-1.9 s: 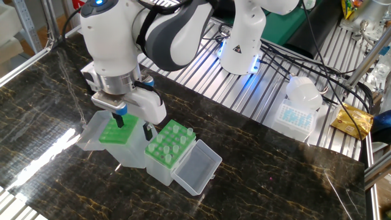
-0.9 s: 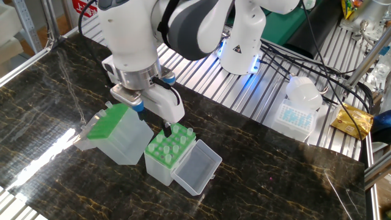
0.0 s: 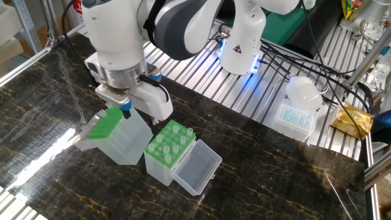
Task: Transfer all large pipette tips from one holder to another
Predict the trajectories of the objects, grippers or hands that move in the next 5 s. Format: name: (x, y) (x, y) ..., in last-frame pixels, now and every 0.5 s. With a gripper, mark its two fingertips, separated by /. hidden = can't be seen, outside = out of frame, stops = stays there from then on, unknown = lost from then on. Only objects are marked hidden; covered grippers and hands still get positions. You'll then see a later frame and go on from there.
gripper: (131, 119)/(155, 132) (119, 118)/(144, 130) (101, 117)/(128, 127) (91, 116)/(118, 126) (85, 115)/(113, 125) (86, 114)/(111, 126) (87, 111)/(108, 126) (79, 106)/(101, 119) (83, 105)/(105, 118) (85, 107)/(107, 120) (87, 108)/(108, 121)

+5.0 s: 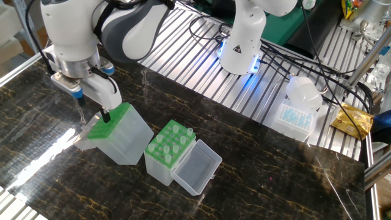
gripper: (87, 108)/(108, 121) (92, 107)/(113, 121) (98, 105)/(118, 120) (101, 104)/(120, 120) (93, 104)/(114, 119) (83, 105)/(105, 119) (84, 106)/(105, 120) (86, 108)/(106, 124) (97, 108)/(116, 125) (105, 107)/(123, 124) (114, 104)/(131, 122)

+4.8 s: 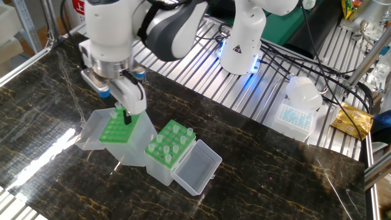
gripper: (112, 105)/(129, 123) (115, 105)/(133, 123) (120, 104)/(137, 122) (127, 103)/(143, 122) (128, 105)/(144, 124) (125, 92)/(142, 111) (106, 87)/(125, 105) (88, 92)/(109, 108) (71, 97)/(93, 112) (66, 103)/(89, 117) (66, 104)/(89, 117)

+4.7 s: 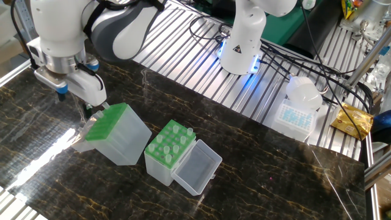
gripper: (67, 103)/(89, 117) (67, 103)/(90, 117) (71, 103)/(94, 116) (73, 102)/(95, 115) (77, 102)/(99, 115) (81, 101)/(102, 114) (91, 97)/(112, 112) (99, 95)/(119, 110) (98, 95)/(119, 110) (84, 93)/(106, 107) (73, 95)/(96, 108)

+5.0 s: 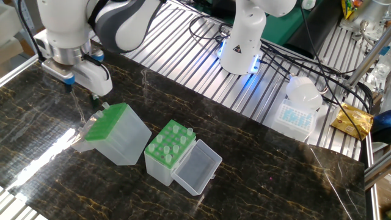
translucent tip box with green rack: (115, 135) (115, 135) (115, 135) (117, 135) (120, 136) (123, 136) stops
gripper: (74, 95)/(96, 108) (72, 100)/(95, 112) (73, 102)/(96, 114) (79, 103)/(101, 115) (90, 103)/(111, 115) (99, 100)/(119, 114) (104, 99)/(124, 113) (109, 99)/(128, 114) (113, 95)/(131, 112) (119, 93)/(135, 111) (125, 94)/(138, 115)

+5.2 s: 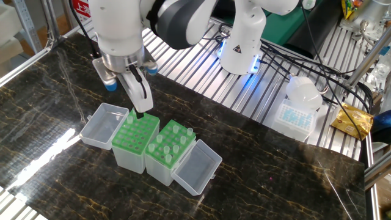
gripper: (128, 95)/(141, 116) (129, 95)/(141, 117) (128, 95)/(139, 118) (127, 95)/(140, 117) (125, 97)/(144, 116) (139, 99)/(156, 120) (149, 104)/(165, 126) (153, 108)/(166, 131) (154, 113)/(165, 138) (154, 116)/(163, 142) (154, 120)/(162, 145)

